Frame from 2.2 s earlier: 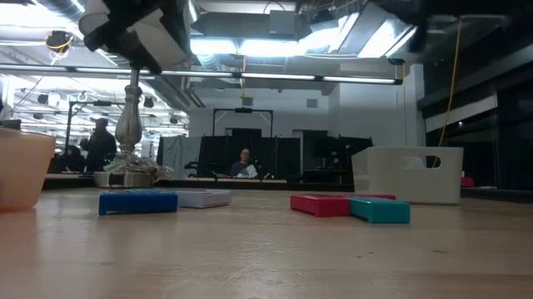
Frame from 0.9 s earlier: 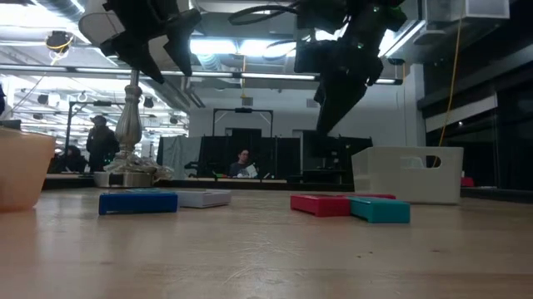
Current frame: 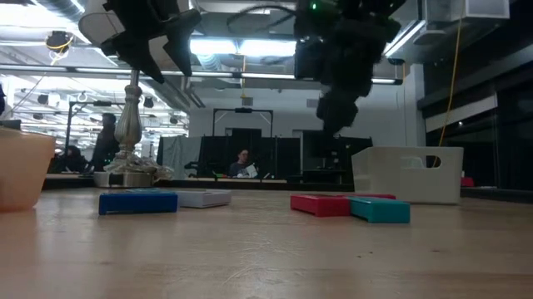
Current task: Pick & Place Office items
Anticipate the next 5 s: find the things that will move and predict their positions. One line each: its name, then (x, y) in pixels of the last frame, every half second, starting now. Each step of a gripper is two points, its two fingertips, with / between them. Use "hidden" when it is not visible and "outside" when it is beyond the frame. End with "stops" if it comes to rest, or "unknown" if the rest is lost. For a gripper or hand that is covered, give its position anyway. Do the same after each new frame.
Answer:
pinkish-red small box: (366, 202) (366, 202) (366, 202) (352, 176) (317, 112) (281, 48) (338, 93) (376, 129) (397, 156) hidden hidden
robot's right gripper: (323, 119)/(320, 134) (359, 169)/(334, 179) (368, 208)/(341, 208) (345, 208)/(335, 207) (239, 110)/(241, 120) (260, 31)/(259, 46) (339, 74)/(340, 87) (356, 131)/(361, 138) (375, 143)/(380, 148) (369, 137)/(385, 150) (323, 22)/(334, 57)

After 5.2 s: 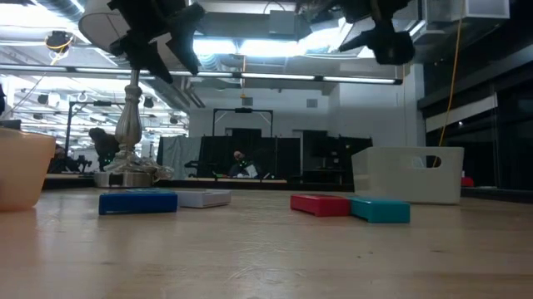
teal small box: (378, 209) (378, 209) (378, 209) (378, 209) (378, 209) (381, 210) (384, 210) (384, 211) (381, 212) (246, 27) (348, 70)
red small box: (320, 205) (320, 205) (320, 205) (320, 205) (320, 205) (320, 205) (320, 205) (319, 205) (316, 205) (296, 204) (296, 204)
robot's left gripper: (171, 83)/(196, 77) (191, 79)/(209, 69) (194, 79)/(208, 67) (207, 71)/(215, 59) (212, 67)/(218, 52) (213, 67)/(218, 51) (213, 66)/(217, 52) (213, 66)/(217, 51) (213, 66)/(217, 51) (220, 60)/(222, 43) (227, 65)/(230, 48)
robot's right gripper: (322, 7)/(338, 45) (337, 78)/(381, 115) (362, 131)/(416, 149) (363, 159)/(425, 174) (367, 191)/(435, 205) (347, 187)/(410, 202) (347, 193)/(402, 204) (357, 222)/(404, 229) (355, 214)/(392, 221) (230, 23)/(254, 44) (376, 57)/(398, 60)

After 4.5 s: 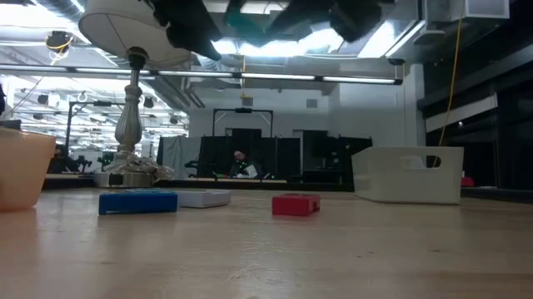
teal small box: (246, 27) (348, 70) (416, 120) (426, 158) hidden hidden hidden hidden hidden hidden hidden
robot's left gripper: (220, 60)/(222, 43) (227, 65)/(230, 48) (226, 76)/(237, 61) (223, 79)/(237, 65) (223, 79)/(237, 65) (226, 85)/(235, 71) (204, 34)/(207, 18) outside (110, 6)/outside stops
robot's right gripper: (230, 23)/(254, 44) (376, 57)/(398, 60) (402, 122)/(419, 126) (404, 154)/(420, 158) (376, 129)/(407, 142) (305, 65)/(327, 89) (244, 61)/(269, 87) (247, 117)/(286, 134) (262, 164)/(311, 174) (278, 176)/(327, 183) (268, 192)/(316, 202)

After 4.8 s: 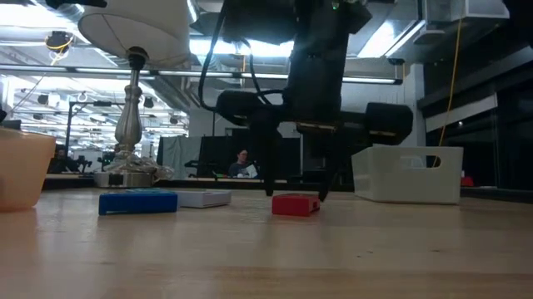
red small box: (296, 204) (290, 204) (281, 184) (259, 85) (384, 37) (442, 91) hidden hidden hidden hidden hidden
robot's left gripper: (109, 6)/outside (107, 10)/outside (107, 10)/outside (106, 11)/outside (108, 16)/(111, 1) (121, 34)/(128, 22) (143, 42)/(152, 30) (145, 44)/(155, 32) (166, 60)/(166, 48) (161, 101)/(132, 93) (173, 150)/(131, 146)
robot's right gripper: (267, 186)/(315, 196) (271, 202)/(321, 211) (262, 208)/(293, 215) (247, 86)/(263, 98) (367, 39)/(384, 45) (429, 93)/(449, 95) (414, 150)/(434, 153) (381, 143)/(417, 155) (327, 83)/(340, 99) (327, 44)/(336, 63) (327, 32)/(335, 52)

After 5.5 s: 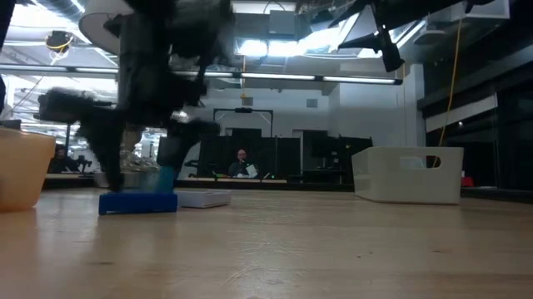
teal small box: (157, 185) (141, 196) (224, 137) (308, 79) (381, 93) (398, 125) hidden hidden hidden hidden hidden
robot's left gripper: (163, 195)/(115, 195) (141, 212)/(108, 213) (148, 192)/(126, 190) (317, 79)/(318, 68) (390, 87)/(394, 77) (408, 116)/(414, 107) (401, 120)/(411, 107) (371, 92)/(378, 80) (238, 69)/(247, 61) (183, 66)/(190, 48) (158, 80)/(173, 62)
robot's right gripper: (330, 25)/(337, 45) (330, 23)/(337, 43) (333, 13)/(338, 33) outside outside outside outside outside outside outside outside/(357, 4)

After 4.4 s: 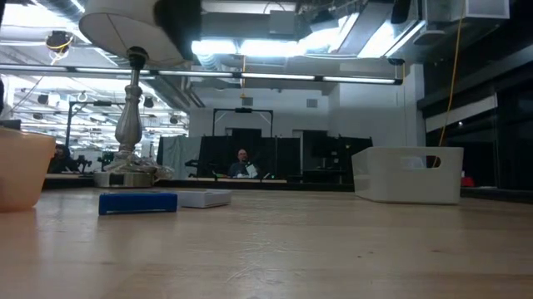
dark blue small box: (138, 203) (138, 203) (138, 203) (138, 203) (144, 203) (172, 201) (270, 163) (318, 100) (313, 85) (337, 107) (367, 120)
white small box: (202, 199) (202, 199) (202, 199) (202, 199) (202, 199) (203, 198) (215, 196) stops
robot's left gripper: (192, 60)/(199, 45) (153, 84)/(165, 66) (154, 113)/(167, 105) (138, 186)/(141, 196) (134, 222)/(134, 236) (167, 221)/(171, 225) (266, 182)/(279, 176) (321, 110)/(330, 98) (317, 91)/(321, 81) (328, 114)/(331, 104) (387, 124)/(392, 115)
robot's right gripper: outside outside/(359, 7) outside outside outside outside outside/(451, 14) (493, 56)/(459, 77) (487, 64)/(457, 85) (495, 86)/(465, 108) (481, 83)/(454, 104)

